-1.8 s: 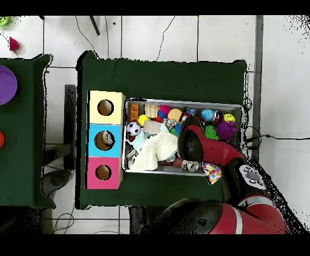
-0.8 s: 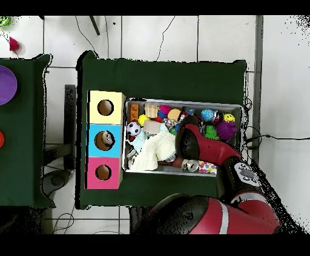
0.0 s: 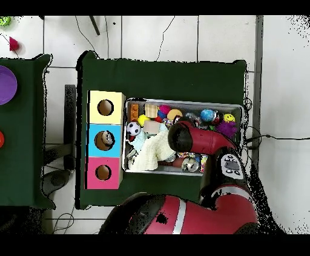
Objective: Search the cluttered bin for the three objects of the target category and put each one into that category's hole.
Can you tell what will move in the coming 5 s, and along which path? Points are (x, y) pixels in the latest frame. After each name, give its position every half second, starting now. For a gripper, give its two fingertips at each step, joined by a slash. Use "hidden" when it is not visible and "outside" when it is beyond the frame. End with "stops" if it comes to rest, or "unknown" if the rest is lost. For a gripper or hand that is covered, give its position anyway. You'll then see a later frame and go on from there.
gripper: (189, 116)/(189, 116) (193, 115)/(193, 115) (199, 114)/(199, 114) (192, 114)/(201, 116) (190, 117)/(198, 120) (190, 117)/(199, 120) (191, 117)/(199, 119) (192, 118)/(201, 120) (194, 119)/(203, 121) stops

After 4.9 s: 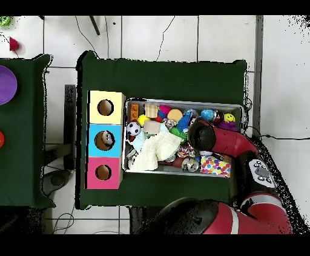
gripper: (196, 118)/(205, 121) (196, 118)/(204, 121) (196, 118)/(204, 121) (198, 118)/(202, 119) (198, 118)/(202, 119) (198, 120)/(201, 121) (201, 121)/(201, 121) (199, 118)/(199, 118) (198, 114)/(198, 114) (194, 110)/(194, 110) (190, 113)/(190, 113)

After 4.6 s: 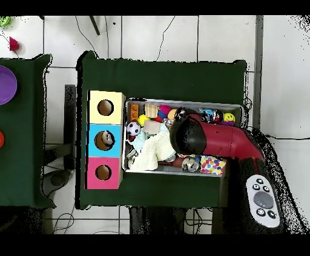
gripper: (193, 110)/(193, 110) (188, 115)/(188, 115) (186, 118)/(196, 120) (189, 117)/(199, 121) (196, 115)/(203, 121) (197, 115)/(202, 123) (192, 123)/(196, 131) (190, 127)/(194, 134) (193, 124)/(197, 132) (189, 120)/(193, 128) (184, 120)/(189, 128)

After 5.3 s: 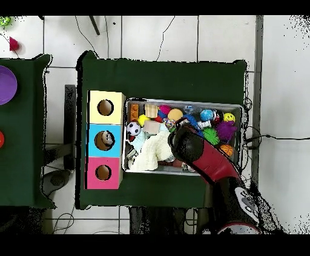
gripper: (186, 120)/(190, 128) (192, 113)/(197, 121) (198, 110)/(202, 118) (196, 112)/(201, 119) (194, 113)/(198, 121) (194, 112)/(197, 120) (194, 113)/(197, 120) (193, 113)/(197, 120) (190, 111)/(194, 119) (188, 104)/(193, 112) (196, 93)/(201, 101)

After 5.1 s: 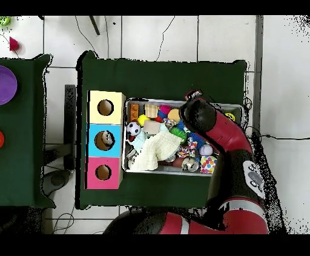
gripper: (200, 92)/(205, 100) (204, 95)/(208, 103) (202, 97)/(207, 105) (199, 99)/(204, 107) (196, 103)/(200, 111) (193, 106)/(198, 114) stops

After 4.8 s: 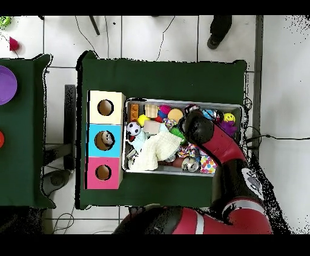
gripper: (193, 107)/(198, 115) (194, 107)/(198, 115) (195, 108)/(200, 115) (193, 109)/(198, 117) (193, 110)/(199, 117) (195, 118)/(201, 125) (195, 126)/(201, 133) (198, 123)/(203, 131) (204, 119)/(208, 127) (202, 116)/(206, 124) (197, 112)/(202, 120)

